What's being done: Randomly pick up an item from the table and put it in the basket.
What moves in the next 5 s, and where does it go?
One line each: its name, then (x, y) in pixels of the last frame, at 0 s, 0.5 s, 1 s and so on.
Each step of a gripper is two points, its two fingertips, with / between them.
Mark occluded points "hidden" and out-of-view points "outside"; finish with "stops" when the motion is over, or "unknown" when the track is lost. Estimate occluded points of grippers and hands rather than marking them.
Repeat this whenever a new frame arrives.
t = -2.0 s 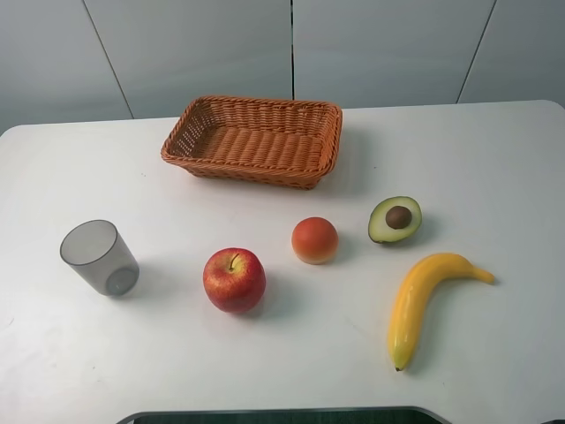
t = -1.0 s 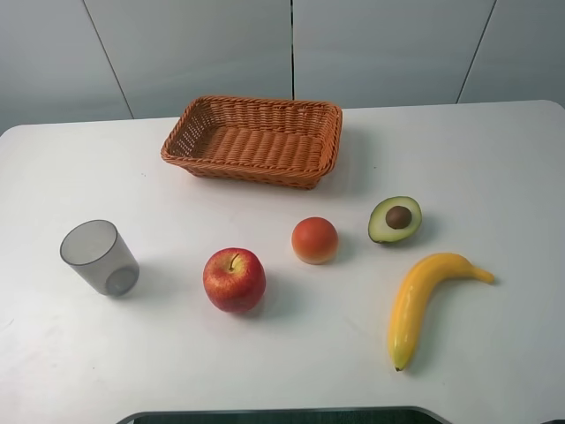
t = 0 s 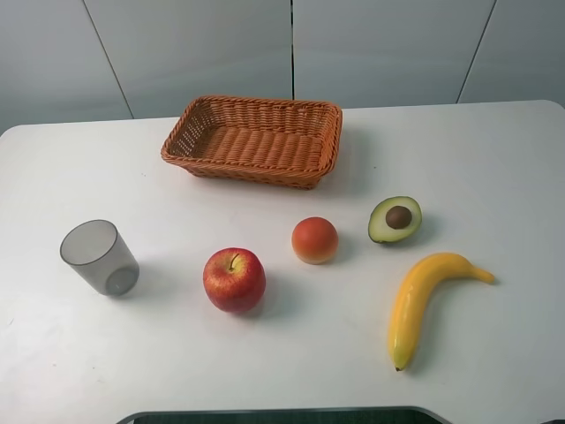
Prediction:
red apple: (234, 280) (234, 280) (234, 280) (234, 280) (234, 280) (234, 280) (234, 280) (233, 281) (222, 261) (220, 154) (260, 96)
black robot gripper: outside (388, 178)/(455, 175) (307, 226)/(352, 209) (230, 289)/(256, 269) (222, 295)/(246, 277) (219, 304)/(242, 283) (216, 308)/(241, 284) (214, 311)/(239, 285) (199, 289)/(228, 265) (191, 171)/(229, 148) (234, 107)/(269, 94)

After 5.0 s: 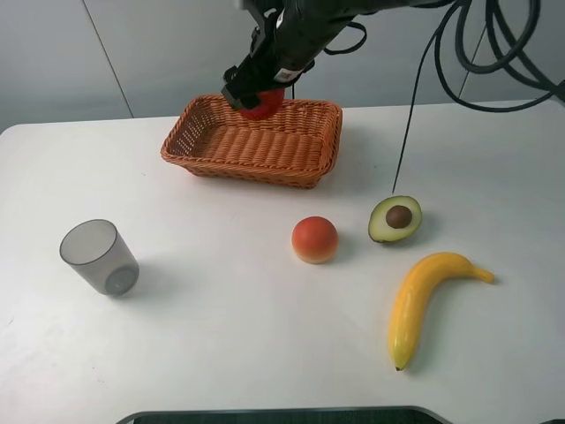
red apple: (260, 96) (274, 126) (260, 133) (262, 137) stops
black robot gripper: (234, 107)/(269, 94) (251, 137)/(284, 122) (248, 137)/(296, 117) (257, 120)/(313, 100) (353, 137)/(422, 127) (460, 153)/(537, 155) (507, 142)/(563, 148) outside outside outside outside

